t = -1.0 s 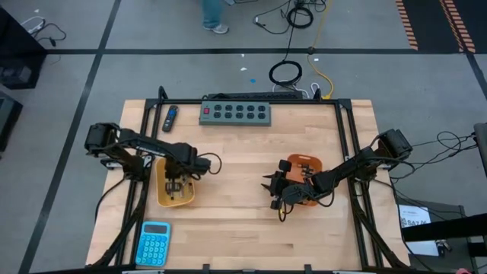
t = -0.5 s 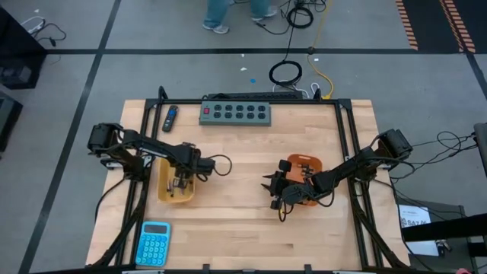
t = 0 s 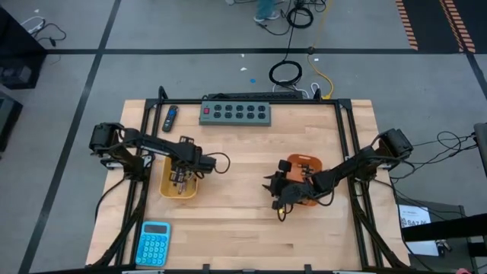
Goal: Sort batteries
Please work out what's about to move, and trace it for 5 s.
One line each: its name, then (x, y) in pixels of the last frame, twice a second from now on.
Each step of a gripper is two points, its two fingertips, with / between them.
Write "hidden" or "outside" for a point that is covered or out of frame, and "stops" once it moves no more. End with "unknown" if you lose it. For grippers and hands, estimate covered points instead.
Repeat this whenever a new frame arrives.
robot's left gripper: (182, 154)/(179, 162) (195, 147)/(195, 156) (212, 155)/(214, 165) (216, 157)/(218, 167) (216, 157)/(219, 167) (217, 161)/(219, 171) (203, 156)/(206, 165) (196, 151)/(199, 160) (198, 156)/(200, 166) (199, 161)/(200, 170) (199, 161)/(200, 171)
robot's right gripper: (262, 184)/(263, 178) (262, 188)/(262, 182) (267, 188)/(267, 183) (266, 185)/(266, 185) (288, 174)/(288, 174) (299, 189)/(301, 184) (290, 171)/(292, 164) (295, 151)/(296, 146) (301, 145)/(302, 141) (299, 148)/(300, 144) (299, 148)/(300, 144)

